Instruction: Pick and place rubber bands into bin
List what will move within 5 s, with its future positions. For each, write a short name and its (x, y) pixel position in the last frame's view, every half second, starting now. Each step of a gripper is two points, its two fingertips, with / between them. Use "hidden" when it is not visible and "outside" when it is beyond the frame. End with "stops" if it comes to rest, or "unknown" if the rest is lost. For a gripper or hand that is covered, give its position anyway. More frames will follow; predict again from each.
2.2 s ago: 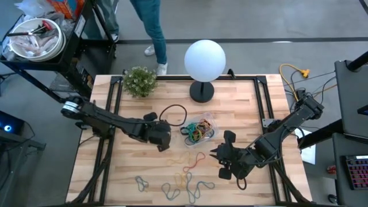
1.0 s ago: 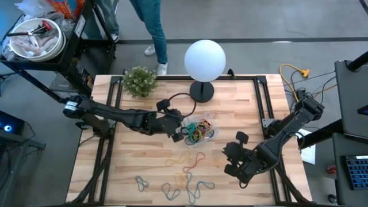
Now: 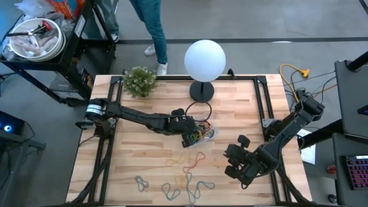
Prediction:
robot's left gripper: (192, 127)/(192, 127) (193, 127)/(194, 132) (180, 135)/(181, 142) (165, 152)/(166, 159) (161, 162)/(162, 169) stops
robot's right gripper: (224, 154)/(225, 152) (224, 155)/(225, 153) (215, 166)/(215, 164) (200, 171)/(200, 169) (193, 175)/(193, 173) (191, 171)/(189, 166) (191, 169)/(190, 164) (193, 168)/(192, 163) (194, 168)/(193, 163) (196, 169)/(196, 167) (198, 168)/(198, 168)

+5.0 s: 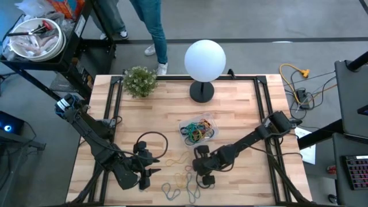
red rubber band: (195, 162) (197, 155) (198, 141) hidden hidden hidden (201, 127) stops
robot's left gripper: (160, 162)/(161, 169) (160, 162)/(161, 169) (160, 162)/(161, 169) (160, 162)/(161, 169) (161, 161)/(162, 168) (158, 166)/(159, 173) (142, 180)/(141, 187) (142, 177)/(140, 183) (140, 177)/(138, 183) (139, 177)/(139, 180) (140, 179)/(140, 179)
robot's right gripper: (198, 168)/(198, 168) (196, 160)/(196, 160) (198, 141)/(198, 141) (201, 127)/(201, 127) (202, 128)/(202, 127) (200, 132)/(201, 127) (203, 147)/(203, 142) (206, 158)/(206, 153) stops

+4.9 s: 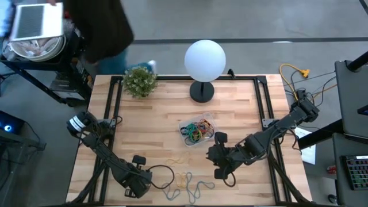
grey rubber band: hidden hidden (170, 161) (184, 140) (194, 129) (197, 127) (196, 128) stops
robot's left gripper: (139, 179)/(139, 179) (149, 177)/(149, 177) (167, 162)/(167, 162) (186, 143)/(186, 143) (192, 129)/(192, 129) (192, 130)/(192, 131) (192, 133)/(193, 137) (186, 144)/(186, 149) (176, 159)/(174, 166) (171, 164)/(170, 170) (168, 167)/(168, 173)
robot's right gripper: (207, 157)/(207, 155) (207, 158)/(207, 155) (210, 161)/(210, 159) (219, 165)/(219, 163) (221, 166)/(222, 164) (222, 165)/(222, 163) (221, 163)/(221, 161) (210, 165)/(210, 163) (207, 177)/(206, 174) (207, 184)/(207, 182) (201, 186)/(201, 184)

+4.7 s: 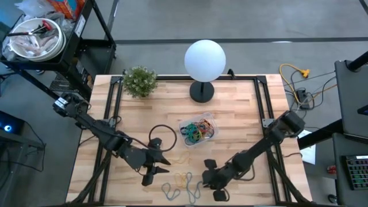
grey rubber band: (203, 188) (203, 188) (203, 188) (203, 188) (203, 188) (203, 188) (203, 186) (201, 173) (201, 155) (200, 135) (196, 132)
robot's right gripper: (204, 187)/(204, 184) (201, 187)/(200, 183) (200, 184)/(200, 178) (202, 185)/(201, 179) (203, 184)/(202, 179) (204, 184)/(204, 181) (205, 182)/(205, 182) (203, 173)/(203, 173) (202, 155)/(202, 155) (204, 130)/(204, 130) (204, 123)/(204, 123)

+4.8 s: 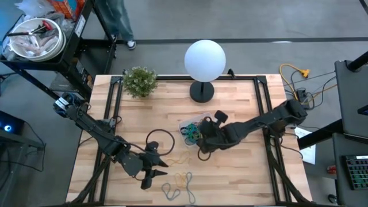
yellow rubber band: (179, 160) (179, 160) (179, 160) (179, 160) (179, 160) (179, 160) (179, 160) (179, 160) (179, 158) (179, 151) (184, 140)
robot's left gripper: (168, 167)/(167, 173) (168, 166)/(168, 171) (168, 164)/(168, 170) (166, 157)/(167, 162) (171, 161)/(171, 166) (176, 159)/(177, 164) (174, 159)/(174, 163) (170, 161)/(170, 162) (172, 161)/(172, 161) (177, 152)/(177, 152) (182, 141)/(182, 141)
robot's right gripper: (204, 124)/(204, 124) (204, 126)/(204, 125) (198, 129)/(201, 124) (197, 142)/(198, 137) (203, 158)/(203, 152) (205, 163)/(205, 157) stops

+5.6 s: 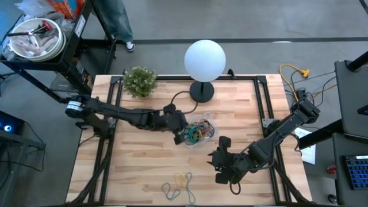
robot's left gripper: (187, 124)/(187, 124) (190, 127)/(190, 127) (192, 126)/(192, 129) (189, 137)/(189, 142) (173, 156)/(173, 162) (165, 167)/(165, 174) stops
robot's right gripper: (207, 161)/(208, 155) (208, 161)/(208, 155) (208, 160)/(209, 155) (206, 172)/(206, 166) (197, 179)/(195, 174) (189, 180)/(188, 176) (190, 174)/(189, 170) (189, 174)/(189, 171) (191, 174)/(191, 172) (193, 173)/(193, 173) (196, 167)/(196, 167)

